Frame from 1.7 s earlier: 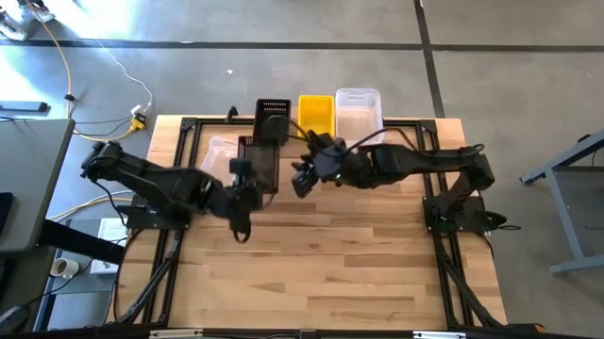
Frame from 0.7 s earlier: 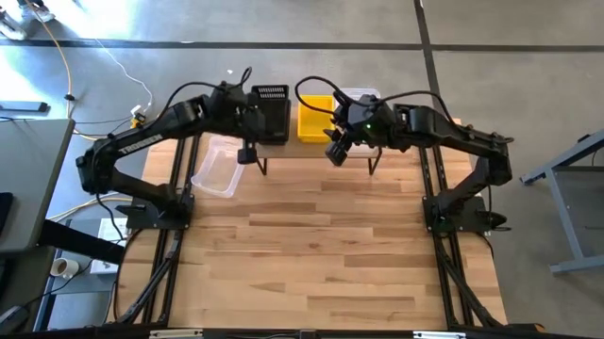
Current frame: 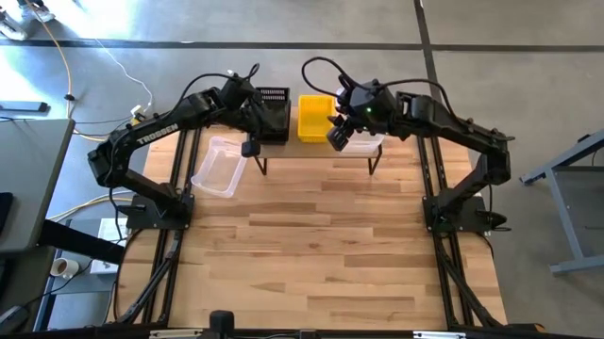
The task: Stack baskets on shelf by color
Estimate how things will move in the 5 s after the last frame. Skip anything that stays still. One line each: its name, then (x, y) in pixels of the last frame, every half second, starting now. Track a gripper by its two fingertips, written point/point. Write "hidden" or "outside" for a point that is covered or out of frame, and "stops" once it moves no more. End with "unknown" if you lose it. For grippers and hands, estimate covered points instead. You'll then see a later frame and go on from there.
robot's left gripper: (273, 132)/(273, 132) (272, 131)/(272, 131) (275, 136)/(275, 136) (275, 132)/(275, 135) (276, 125)/(277, 133) (274, 126)/(275, 135) (256, 113)/(259, 121) (224, 131)/(230, 137) (208, 135)/(216, 139) (213, 140)/(221, 143) (215, 162)/(221, 168)

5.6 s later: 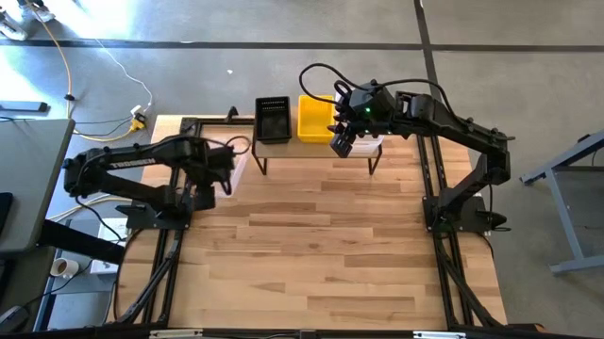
clear plastic basket: (220, 167) (220, 167) (219, 167) (217, 169) (215, 171) (216, 175) (221, 187) (230, 198) (237, 203) (238, 208) (247, 209)
robot's left gripper: (209, 183)/(209, 192) (200, 184)/(201, 193) (209, 185)/(209, 193) (216, 189)/(215, 197) (217, 196)/(217, 196) (222, 193)/(222, 194) (228, 208)/(228, 208) (225, 224)/(225, 224) (226, 235)/(226, 235) (231, 240)/(231, 240) (238, 243)/(238, 243)
robot's right gripper: (328, 128)/(333, 120) (328, 128)/(333, 120) (328, 128)/(333, 121) (327, 129)/(332, 122) (327, 130)/(332, 122) (327, 130)/(332, 122) (326, 133)/(331, 126) (320, 152)/(326, 147) (315, 183)/(321, 179) (300, 206)/(306, 204) (288, 204)/(292, 201)

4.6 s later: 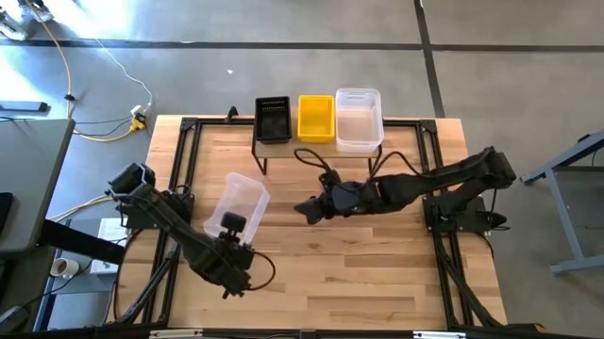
clear plastic basket: (238, 208) (249, 209) (260, 222) (269, 231) (274, 231) (278, 230) stops
robot's left gripper: (232, 241)/(232, 241) (242, 242)/(242, 242) (254, 257)/(254, 257) (266, 265)/(266, 265) (276, 261)/(276, 261) (279, 259)/(279, 259) (280, 259)/(280, 259) (281, 256)/(281, 258) (268, 254)/(268, 255) (247, 238)/(247, 239) (240, 214)/(241, 215)
robot's right gripper: (295, 208)/(301, 206) (286, 202)/(290, 199) (291, 206)/(296, 201) (293, 204)/(298, 199) (296, 197)/(300, 193) (296, 199)/(300, 194) (299, 192)/(303, 187) (302, 185)/(306, 181) (303, 198)/(306, 192) (286, 216)/(286, 207) (289, 251)/(285, 240)

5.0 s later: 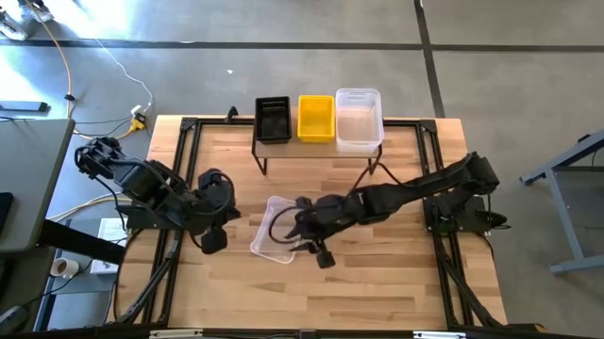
clear plastic basket: (279, 229) (279, 229) (279, 229) (279, 229) (279, 229) (281, 230) (285, 232) (289, 234) (301, 200) (336, 137) (356, 96)
robot's left gripper: (240, 214)/(241, 215) (241, 211)/(242, 212) (241, 210)/(241, 211) (240, 210)/(240, 211) (240, 210)/(240, 212) (240, 210)/(240, 212) (240, 210)/(240, 212) (240, 210)/(240, 212) (245, 193)/(245, 194) (247, 163)/(248, 165) (244, 143)/(245, 145)
robot's right gripper: (289, 251)/(285, 240) (296, 252)/(290, 243) (290, 239)/(292, 231) (295, 241)/(301, 238) (298, 229)/(305, 228) (295, 235)/(303, 235) (300, 237)/(300, 237) (305, 229)/(305, 229) (317, 191)/(317, 191) (349, 126)/(349, 126) (373, 85)/(373, 85)

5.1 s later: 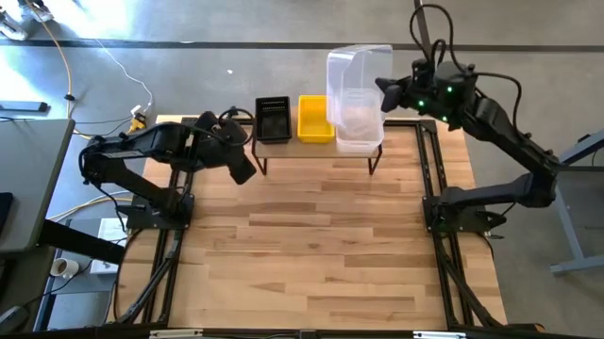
clear plastic basket: (360, 89) (366, 75) (366, 89) (361, 104) stops
robot's right gripper: (375, 81)/(375, 81) (384, 65)/(384, 65) (384, 82)/(384, 82) (378, 104)/(378, 104) stops

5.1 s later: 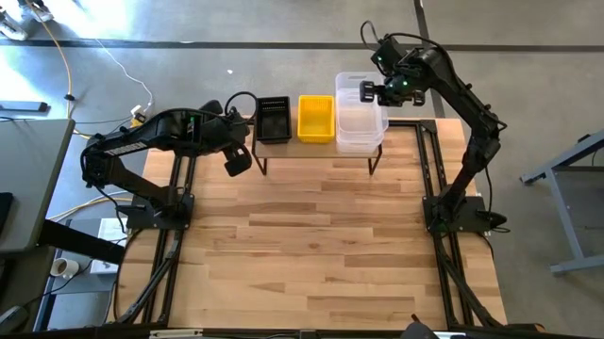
robot's right gripper: (379, 105)/(379, 105) (378, 106)/(378, 106) (378, 106)/(380, 106) (379, 103)/(385, 103) (388, 99)/(392, 99) (378, 106)/(383, 106) (381, 105)/(386, 105) (387, 103)/(391, 102) (387, 121)/(391, 120) (382, 121)/(386, 120) (380, 122)/(382, 122)

